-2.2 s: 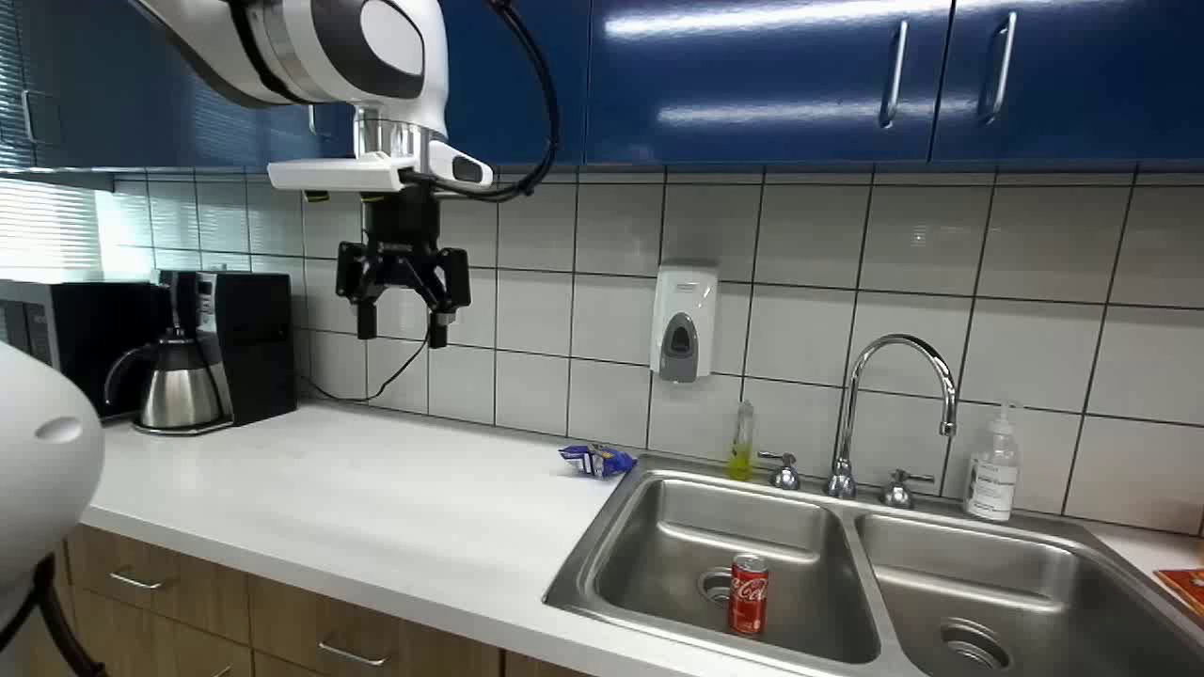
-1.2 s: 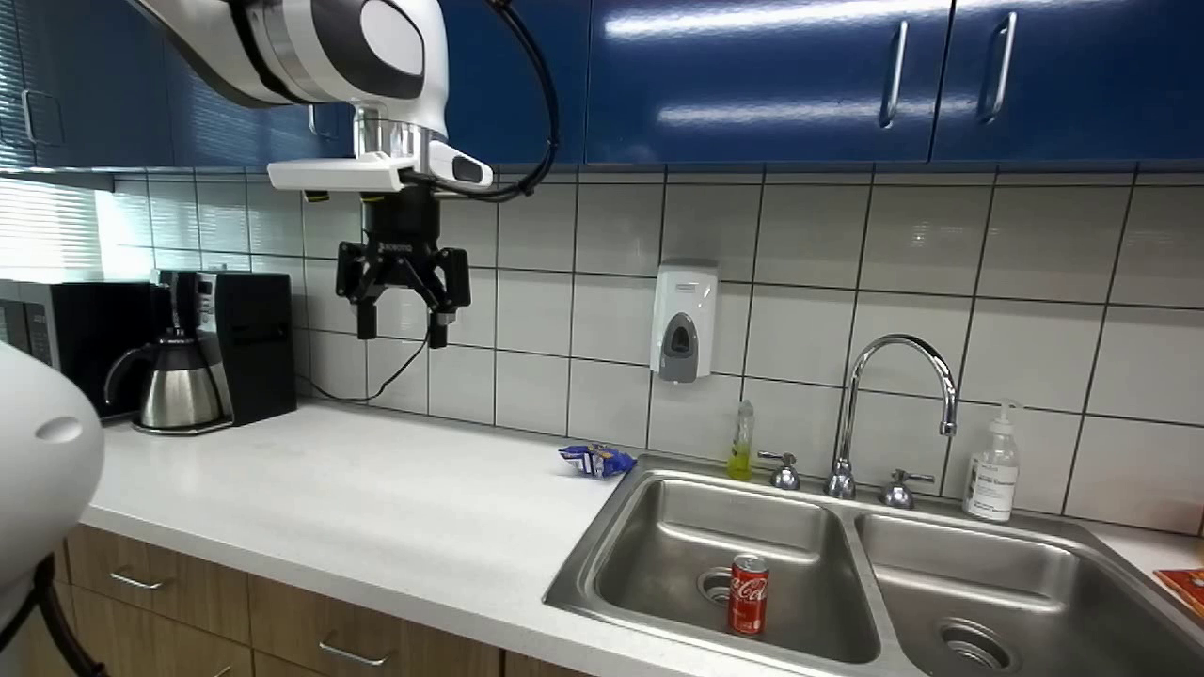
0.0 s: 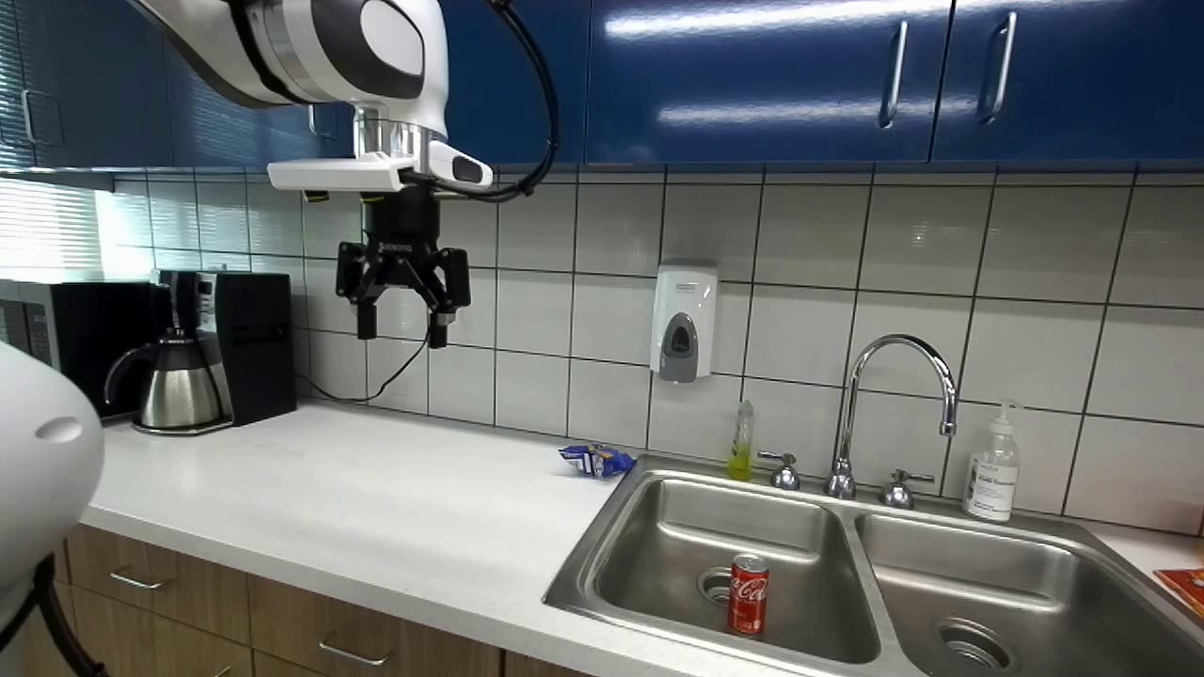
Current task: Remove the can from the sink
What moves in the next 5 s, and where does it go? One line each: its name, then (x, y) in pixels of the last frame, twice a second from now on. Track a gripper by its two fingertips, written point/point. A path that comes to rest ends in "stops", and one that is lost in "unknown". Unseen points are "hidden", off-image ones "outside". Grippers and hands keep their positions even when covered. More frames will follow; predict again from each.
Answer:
gripper: (439, 346)/(371, 339) (457, 360)/(391, 351) (543, 413)/(485, 397) (634, 455)/(580, 436) (711, 490)/(656, 468) (756, 517)/(702, 495) (761, 539)/(709, 519) (754, 557)/(704, 538) (769, 571)/(719, 551) (778, 577)/(728, 557) (777, 583)/(728, 563)

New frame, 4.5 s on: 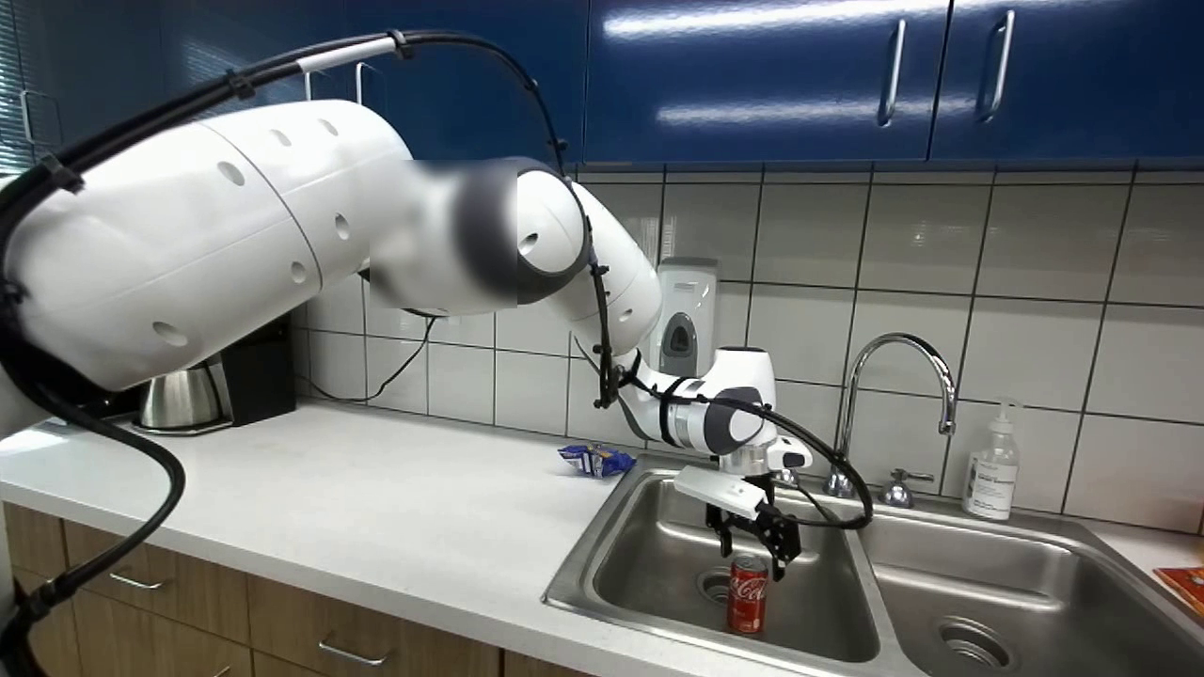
red Coca-Cola can: (747, 594) (747, 594) (747, 594) (744, 584) (740, 566) (736, 549) (716, 512) (661, 503) (570, 499) (510, 498) (495, 508)
gripper: (778, 578)/(728, 558) (777, 584)/(728, 564) (776, 589)/(727, 569) (775, 592)/(726, 572) (765, 592)/(733, 578) (756, 561)/(725, 549) (738, 512)/(706, 502) (687, 499)/(655, 491) (594, 494)/(559, 488) (525, 489)/(489, 483) (517, 501)/(481, 495)

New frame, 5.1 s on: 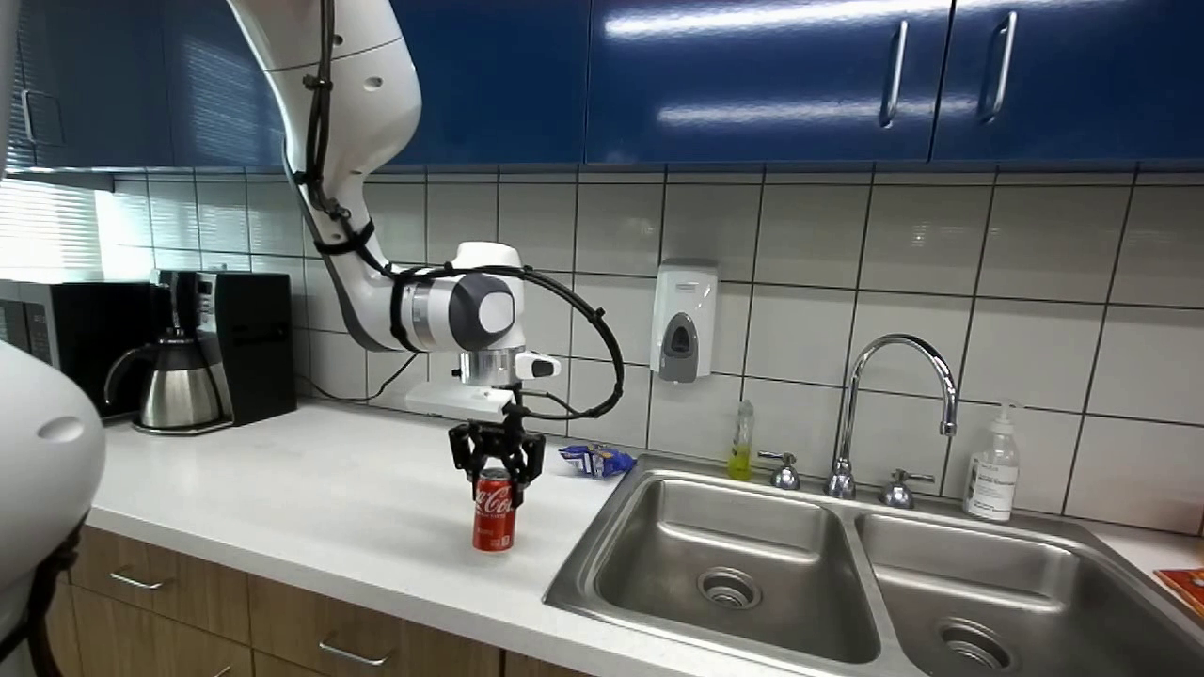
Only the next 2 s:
gripper: (517, 503)/(481, 498) (520, 514)/(485, 508) (526, 517)/(481, 509) (529, 503)/(478, 495) (530, 474)/(478, 467)

